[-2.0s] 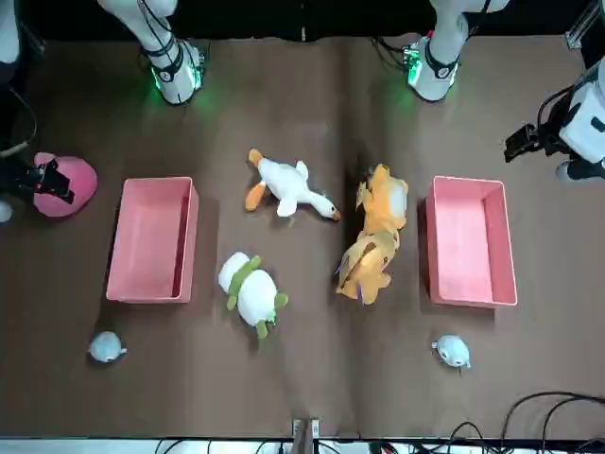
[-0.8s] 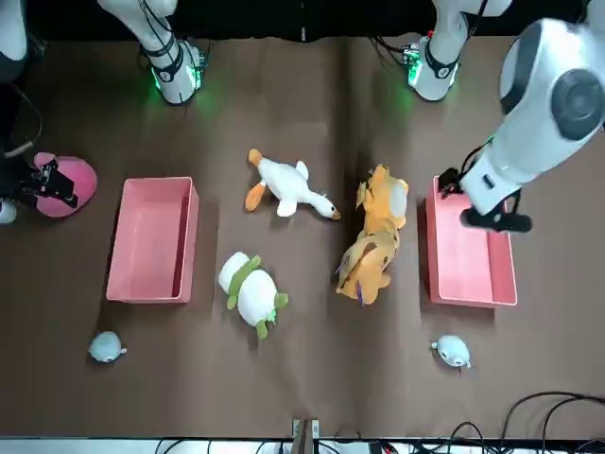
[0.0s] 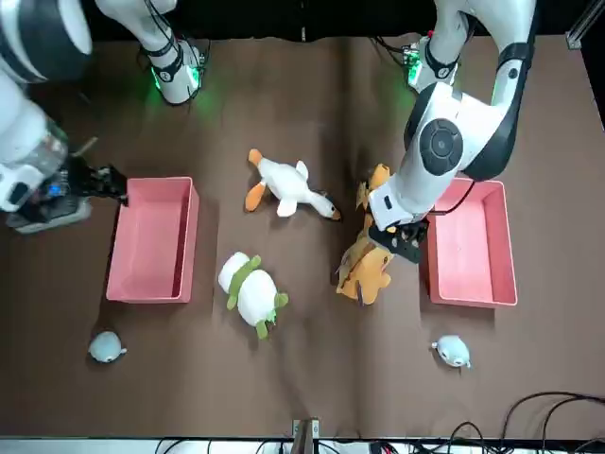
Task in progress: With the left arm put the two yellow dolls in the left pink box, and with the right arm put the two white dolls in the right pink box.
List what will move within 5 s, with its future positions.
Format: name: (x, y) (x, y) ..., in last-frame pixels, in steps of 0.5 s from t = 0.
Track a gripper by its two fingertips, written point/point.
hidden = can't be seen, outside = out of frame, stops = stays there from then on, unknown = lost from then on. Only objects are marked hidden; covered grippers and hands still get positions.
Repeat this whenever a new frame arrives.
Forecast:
yellow plush with purple wings: (367, 266) (367, 266) (367, 266) (376, 269) (438, 243) (478, 235) (479, 234) (474, 235) stops
white and green plush: (251, 291) (251, 291) (251, 291) (251, 291) (251, 293) (250, 295) (246, 296) (228, 290) (192, 270) (152, 247) (136, 236)
left gripper: (128, 203)/(112, 169) (188, 217)/(179, 187) (232, 252)/(224, 222) (241, 287)/(256, 259) (240, 288)/(257, 262) (241, 287)/(255, 266) (237, 286)/(250, 267) (219, 277)/(232, 258) (181, 253)/(193, 234) (136, 229)/(147, 208) (117, 220)/(128, 200)
right gripper: (376, 243)/(389, 224) (364, 255)/(391, 248) (354, 270)/(382, 266) (366, 271)/(382, 269) (432, 252)/(437, 237) (483, 245)/(483, 231) (484, 244)/(484, 232) (455, 233)/(454, 218) (390, 227)/(387, 204) (376, 243)/(373, 222) (372, 247)/(368, 229)

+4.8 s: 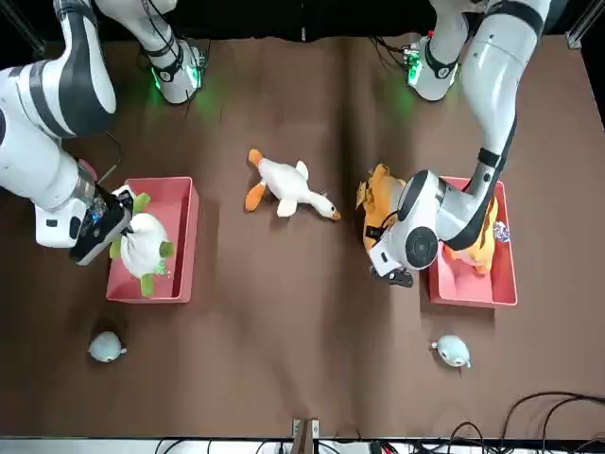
yellow plush with white belly: (383, 213) (385, 213) (414, 212) (455, 213) (471, 210) (460, 209) (462, 214) (461, 216) stops
white and green plush: (139, 238) (132, 233) (144, 224) (154, 218) stops
white plush goose: (288, 186) (288, 186) (288, 186) (288, 186) (288, 186) (288, 186) (288, 186) (288, 186) (288, 187) (285, 192) (279, 200)
left gripper: (121, 220)/(131, 199) (114, 220)/(124, 201) (130, 214)/(140, 197) (143, 210)/(153, 193) (147, 211)/(157, 191) (158, 209)/(166, 184) (253, 173)/(262, 147) (268, 182)/(280, 159) (280, 189)/(293, 172) (275, 195)/(287, 179) (269, 199)/(282, 184)
right gripper: (372, 248)/(368, 228) (375, 246)/(371, 230) (409, 246)/(405, 229) (450, 246)/(446, 229) (466, 252)/(461, 235) (447, 252)/(443, 235) (452, 257)/(446, 240) (468, 242)/(465, 226) (484, 224)/(483, 210) (501, 192)/(497, 176) (499, 184)/(495, 166)

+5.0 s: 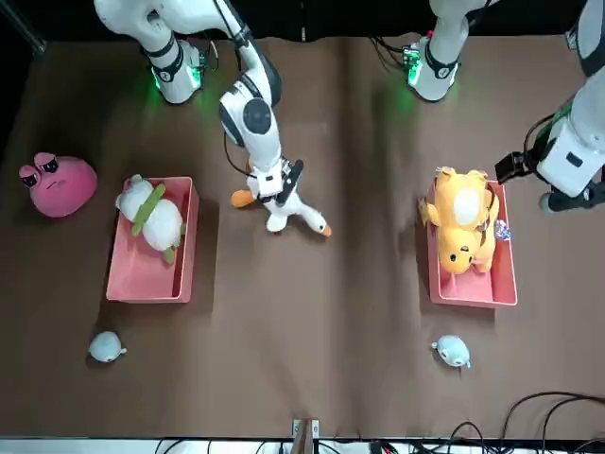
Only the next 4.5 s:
white plush goose: (279, 200) (236, 203) (165, 215) (148, 224) (152, 235) (149, 244) (145, 254) (141, 262) stops
left gripper: (269, 199)/(282, 184) (227, 191)/(238, 173) (153, 194)/(164, 176) (135, 207)/(145, 190) (145, 227)/(157, 212) (140, 228)/(146, 209) (132, 226)/(131, 203) (119, 211)/(109, 181) (95, 178)/(74, 141) (85, 176)/(60, 136)
right gripper: (499, 184)/(495, 166) (504, 152)/(500, 132) (508, 132)/(507, 109) stops

